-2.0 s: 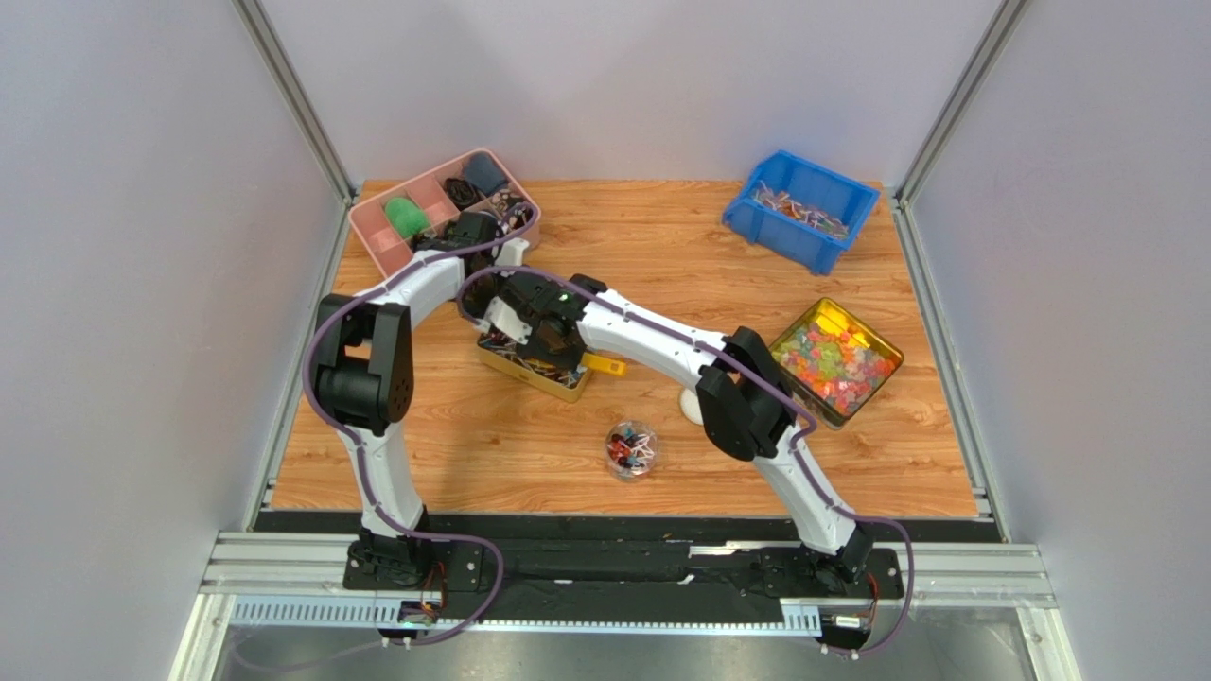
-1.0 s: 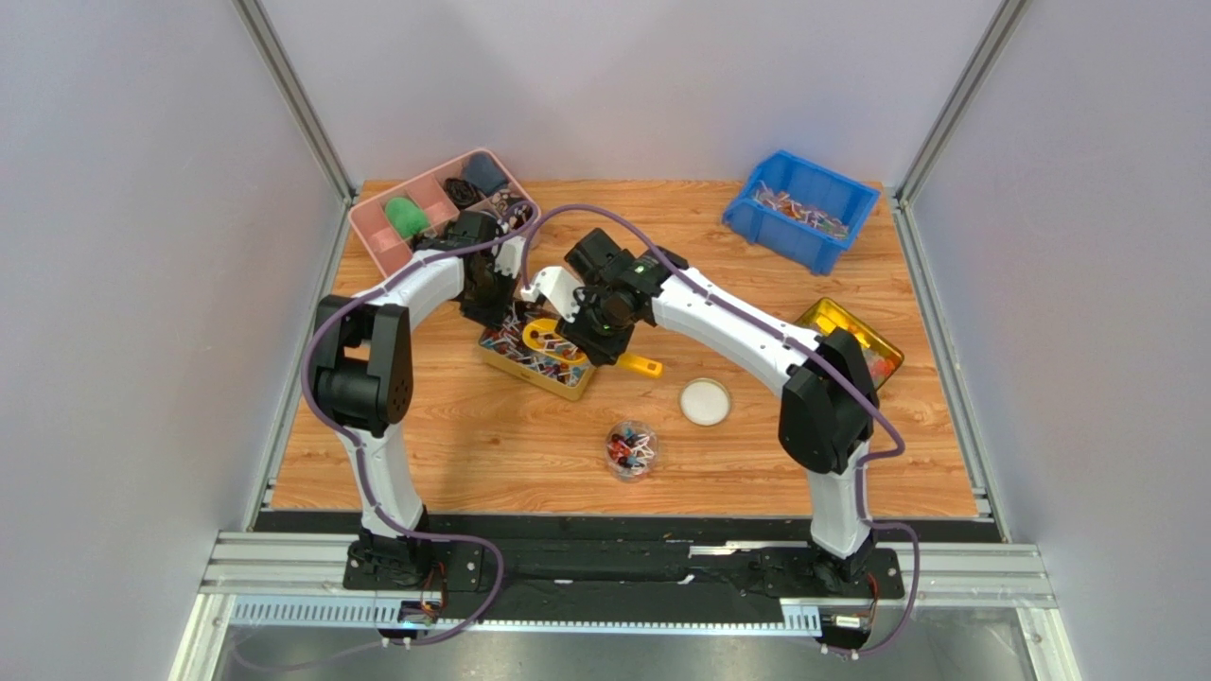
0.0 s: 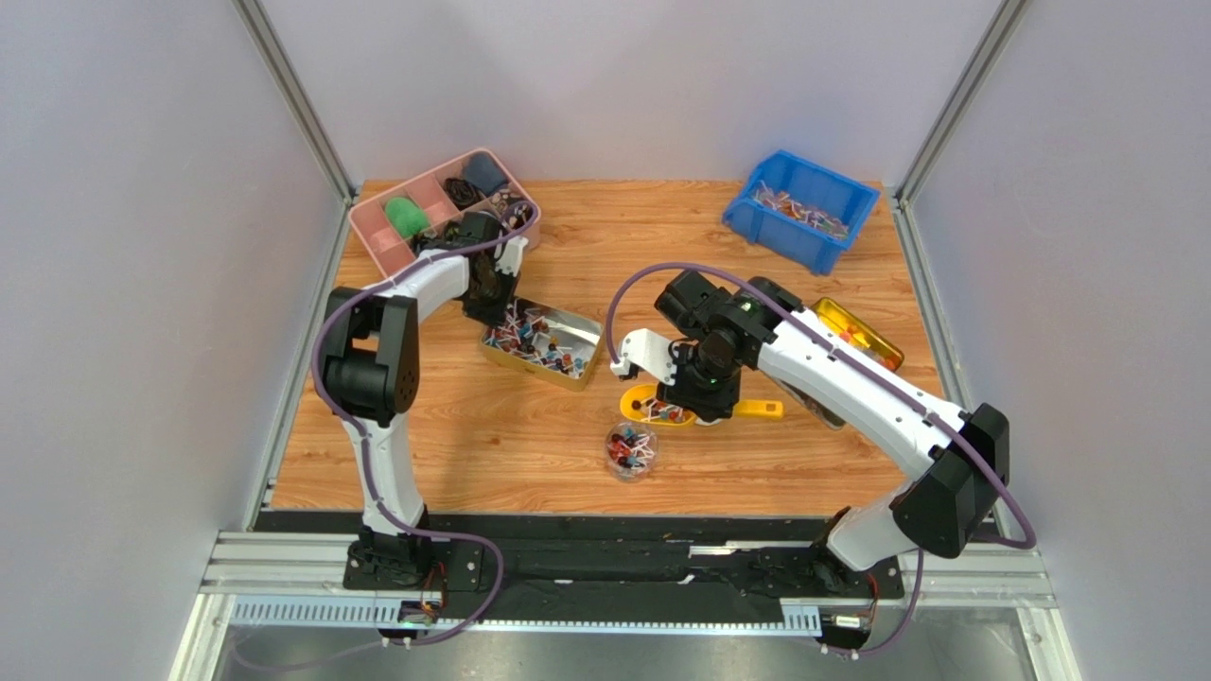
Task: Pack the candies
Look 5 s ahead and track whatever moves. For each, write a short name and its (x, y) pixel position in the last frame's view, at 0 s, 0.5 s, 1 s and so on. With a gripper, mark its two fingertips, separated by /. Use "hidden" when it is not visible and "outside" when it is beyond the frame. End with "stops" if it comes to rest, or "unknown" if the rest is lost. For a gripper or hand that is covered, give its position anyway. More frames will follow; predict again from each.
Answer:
yellow scoop: (694, 407) (703, 420) (709, 428) (715, 427) (714, 426) (704, 429) hidden hidden hidden hidden (651, 327)
robot's left gripper: (501, 328)/(501, 328) (503, 318)/(503, 319) (499, 315)/(506, 317) (491, 302)/(507, 307) (485, 292)/(507, 299) (482, 284)/(505, 292) (477, 285)/(501, 293) (472, 289)/(496, 296) (468, 288)/(492, 295) (466, 295)/(490, 301) (445, 291)/(477, 298)
robot's right gripper: (707, 418)/(709, 406) (718, 428)/(718, 416) (725, 437)/(724, 424) (730, 435)/(729, 422) (733, 429)/(731, 417) (725, 431)/(722, 418) (721, 419)/(718, 407) (713, 411)/(709, 398) (708, 398)/(706, 385) (732, 418)/(730, 405) (685, 339)/(685, 326)

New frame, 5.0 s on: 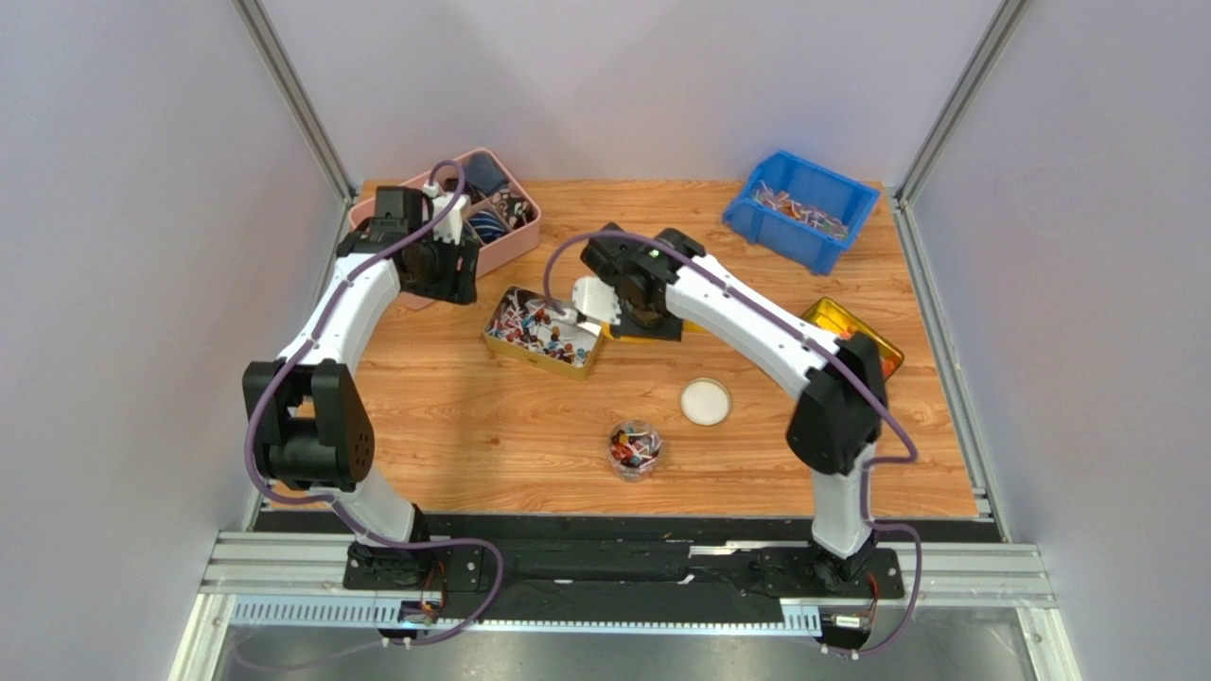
yellow scoop: (651, 327) (677, 294) (671, 305) stops
robot's left gripper: (443, 292)/(476, 299) (442, 298)/(478, 308) (448, 291)/(483, 308) (449, 302)/(484, 322) (441, 307)/(479, 331) (448, 325)/(484, 353) stops
robot's right gripper: (679, 332)/(680, 320) (684, 302)/(689, 293) (679, 319)/(685, 312) (676, 333)/(689, 320) (701, 301)/(715, 285) (714, 413)/(714, 413) (683, 447)/(683, 447) (667, 453)/(667, 453) (656, 435)/(656, 435) (652, 450)/(652, 450) (651, 434)/(651, 434)

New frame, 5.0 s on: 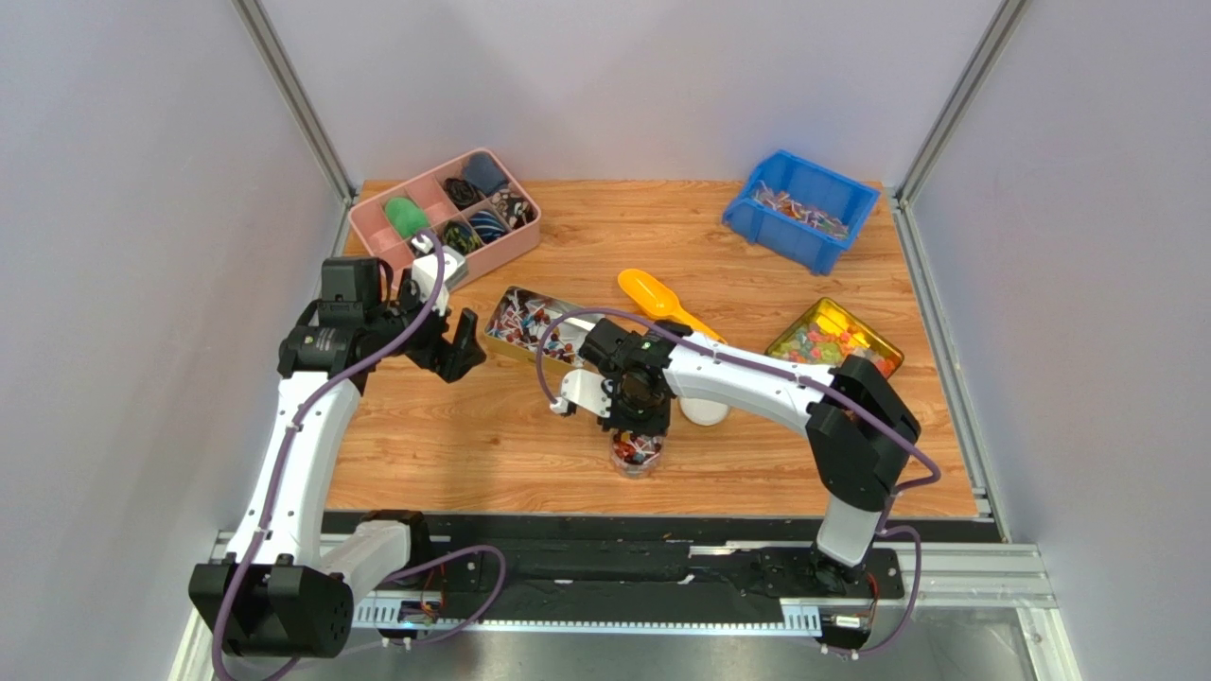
round jar lid: (704, 401) (704, 401) (704, 401) hidden (706, 401) (697, 380) (654, 353) (601, 356) (576, 376) stops
robot's left gripper: (450, 329)/(485, 356) (450, 330)/(486, 356) (450, 329)/(486, 356) (449, 328)/(487, 357) (449, 328)/(487, 357) (455, 327)/(491, 358) (506, 324)/(520, 380) (553, 333)/(549, 395) (584, 365)/(574, 408) (583, 384)/(580, 394) (583, 390)/(581, 397)
robot's right gripper: (651, 434)/(651, 434) (649, 433)/(649, 433) (658, 411)/(661, 387) (702, 429)/(709, 407) (696, 426)/(701, 413) (698, 420)/(698, 420) (657, 358)/(657, 358) (600, 388)/(600, 388) (588, 395)/(588, 395) (590, 397)/(590, 397) (609, 405)/(602, 370)

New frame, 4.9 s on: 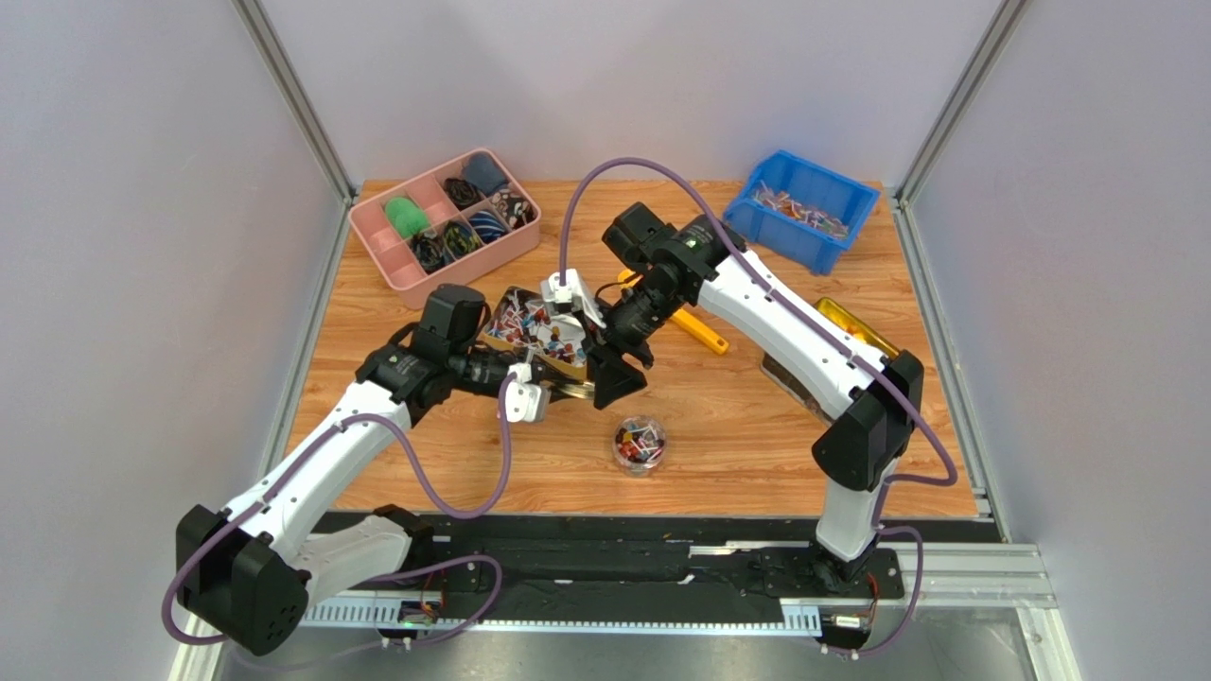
round jar lid: (573, 382) (598, 370) (620, 346) hidden hidden hidden hidden (655, 350) (653, 361) (653, 375) (656, 391)
robot's left gripper: (582, 388)/(581, 395) (593, 382)/(592, 389) (636, 335)/(636, 338) (646, 336)/(645, 336) (645, 334)/(644, 334) (644, 334)/(644, 334) (643, 332)/(642, 336) (601, 341)/(608, 379) (597, 389)/(605, 436) (619, 410)/(622, 460) (638, 420)/(637, 470)
robot's right gripper: (598, 404)/(591, 380) (665, 397)/(672, 351) (659, 361)/(679, 314) (639, 362)/(662, 311) (636, 367)/(661, 311) (638, 365)/(659, 317) (636, 367)/(657, 319) (662, 372)/(684, 325) (663, 389)/(683, 343) (663, 401)/(680, 354) (673, 421)/(686, 375)

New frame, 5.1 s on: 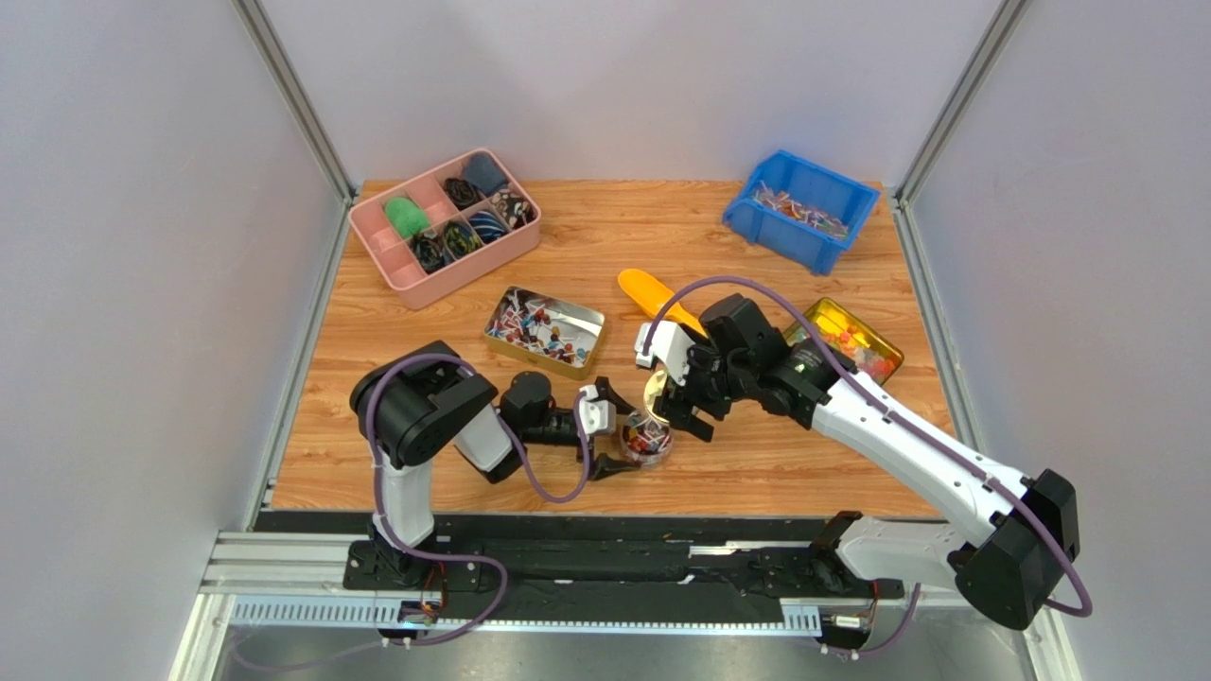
clear candy jar: (643, 439) (641, 428) (642, 424) (646, 423) (649, 420) stops
robot's left gripper: (642, 416)/(642, 466) (655, 404)/(656, 450) (658, 398)/(661, 445) (655, 403)/(658, 451) (652, 403)/(656, 448) stops
robot's right gripper: (673, 424)/(686, 378) (673, 437)/(685, 392) (667, 440)/(680, 397) (658, 431)/(674, 390) (665, 432)/(682, 392) (665, 432)/(682, 394) (663, 429)/(680, 393) (652, 426)/(671, 389) (655, 433)/(676, 390) (657, 428)/(677, 383) (646, 384)/(657, 362)

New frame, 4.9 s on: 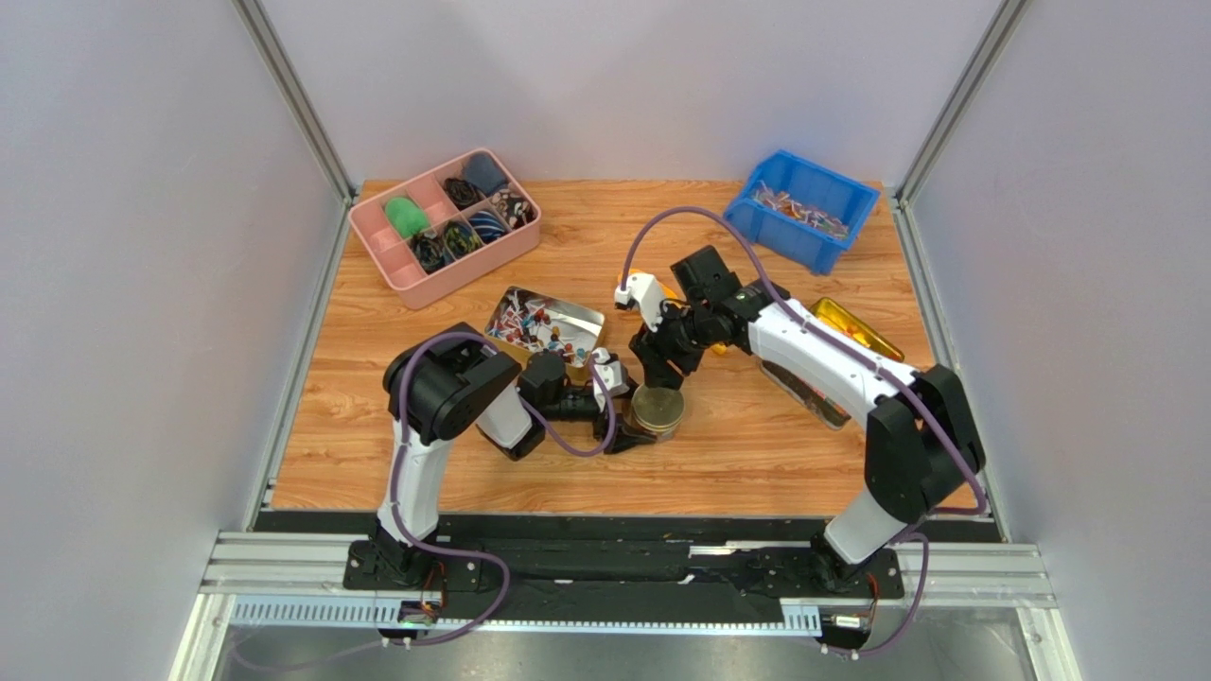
robot's right gripper: (648, 385)/(660, 361) (649, 390)/(659, 372) (653, 387)/(659, 377) (672, 400)/(678, 389) (673, 385)/(680, 373) (647, 374)/(654, 364) (648, 379)/(654, 368) (654, 386)/(660, 377) (675, 400)/(680, 391) (684, 404)/(690, 394) (644, 379)/(650, 367)

